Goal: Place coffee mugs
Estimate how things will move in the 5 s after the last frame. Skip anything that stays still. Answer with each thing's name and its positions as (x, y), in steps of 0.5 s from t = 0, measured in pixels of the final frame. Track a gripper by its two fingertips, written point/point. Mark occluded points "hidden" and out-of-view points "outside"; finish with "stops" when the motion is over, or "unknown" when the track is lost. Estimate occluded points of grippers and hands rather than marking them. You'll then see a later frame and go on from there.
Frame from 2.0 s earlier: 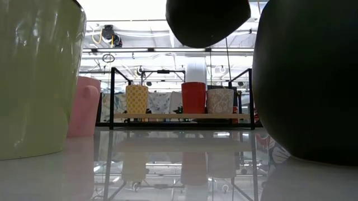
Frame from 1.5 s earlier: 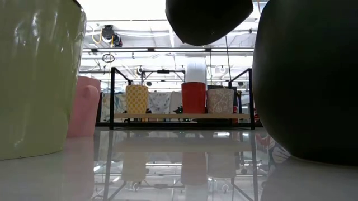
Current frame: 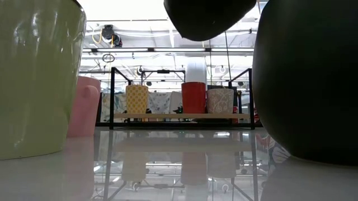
black mug with red interior: (210, 3) (216, 8) (225, 17) (230, 16) (233, 23) (232, 30) (231, 37) (230, 44) (227, 46) (227, 47) (218, 52)
robot's left gripper: outside outside outside outside outside (211, 18)/(224, 16) (220, 25)/(233, 23) (219, 27)/(231, 26) (215, 31)/(222, 31) (211, 36)/(218, 35) (201, 9)/(207, 7)
robot's right gripper: outside outside (237, 6)/(238, 6) (241, 4)/(242, 4) (243, 10)/(243, 10) (240, 21)/(241, 21) (238, 24)/(238, 24) (236, 26)/(237, 26) (233, 26)/(233, 26) (232, 27)/(233, 26) (222, 30)/(222, 30)

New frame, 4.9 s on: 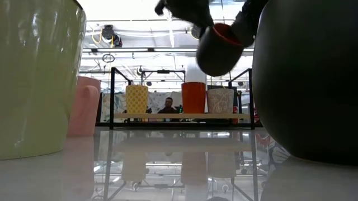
black mug with red interior: (220, 50) (208, 62) (216, 95) (204, 105) (205, 105) (207, 106) (206, 104) (198, 94) (191, 84) (185, 44) (178, 35)
robot's left gripper: (206, 25)/(213, 25) outside outside outside outside (199, 55)/(199, 55) (209, 79)/(212, 83) (194, 98)/(193, 100) (186, 95)/(185, 95) (180, 25)/(179, 25) (168, 40)/(168, 40)
robot's right gripper: (226, 30)/(227, 29) (213, 53)/(213, 53) (218, 83)/(218, 83) (212, 78)/(215, 79) (232, 42)/(234, 47) (236, 33)/(239, 37) (238, 33)/(241, 36) (238, 31)/(242, 34) (240, 33)/(243, 35) stops

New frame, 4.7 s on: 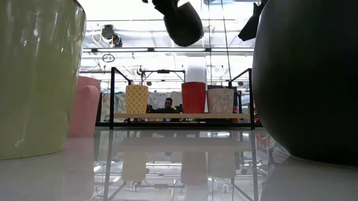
black mug with red interior: (183, 25) (175, 42) (167, 59) (163, 74) (162, 85) (164, 92) (165, 94) (165, 96) (165, 98) stops
robot's left gripper: (180, 24)/(179, 24) (166, 45)/(166, 45) (165, 57)/(165, 57) (165, 75)/(165, 75) (159, 85)/(158, 85) (161, 87)/(161, 87) (164, 89)/(164, 89) (165, 89)/(164, 89) (164, 94)/(163, 94) (163, 94)/(162, 94) (168, 90)/(165, 89)

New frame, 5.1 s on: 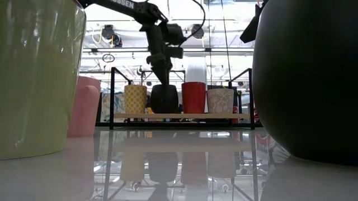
robot's left gripper: (168, 86)/(166, 86) (170, 50)/(168, 50) (151, 9)/(149, 3) outside (174, 27)/(171, 26) (166, 16)/(161, 11) (174, 16)/(173, 10) (183, 28)/(185, 24) (189, 32)/(189, 33) (191, 47)/(193, 51) (175, 46)/(176, 49)
robot's right gripper: (241, 36)/(244, 39) (241, 36)/(244, 39) (240, 26)/(242, 32) outside outside outside/(232, 7) (287, 41)/(278, 46) (338, 60)/(320, 63) (321, 56)/(301, 54) (311, 84)/(301, 83) (253, 68)/(252, 68)

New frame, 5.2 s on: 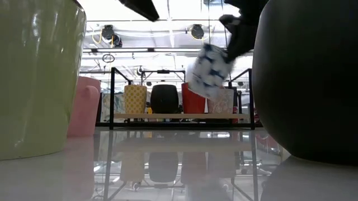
blue mug with white flowers: (211, 72) (156, 45) (144, 42) (141, 60) (137, 78) (136, 88) (133, 93) (130, 94) stops
robot's left gripper: (156, 22)/(159, 21) (128, 12)/(132, 12) (124, 8)/(127, 7) (115, 2)/(116, 0) (115, 2)/(116, 0) (115, 2)/(116, 0) (115, 2)/outside outside outside outside outside
robot's right gripper: (224, 59)/(224, 59) (168, 36)/(168, 35) (150, 30)/(150, 30) (148, 46)/(148, 46) (140, 71)/(140, 71) (140, 76)/(140, 76) (138, 80)/(138, 79) (132, 74)/(133, 72) (124, 68)/(125, 66) (125, 91)/(126, 90) (130, 87)/(130, 87)

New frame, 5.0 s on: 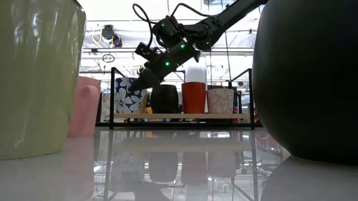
pink mug: (77, 107) (77, 107) (77, 107) (77, 107) (77, 107) (77, 107) (78, 107) (95, 92) (161, 34) (185, 25) (191, 40)
robot's left gripper: outside outside (124, 7)/outside (122, 55)/(122, 51) (70, 63)/(71, 57) (72, 59)/(63, 55) (58, 91)/(47, 94) (87, 86)/(86, 85) (166, 22)/(166, 21) (190, 12)/(190, 11) (197, 26)/(198, 25)
robot's right gripper: (130, 87)/(130, 87) (139, 68)/(139, 68) (206, 41)/(206, 41) (251, 14)/(251, 14) (245, 12)/(245, 12) (250, 5)/(250, 5) (253, 10)/(253, 10) (244, 13)/(244, 13) (221, 22)/(221, 23) outside outside/(217, 5)

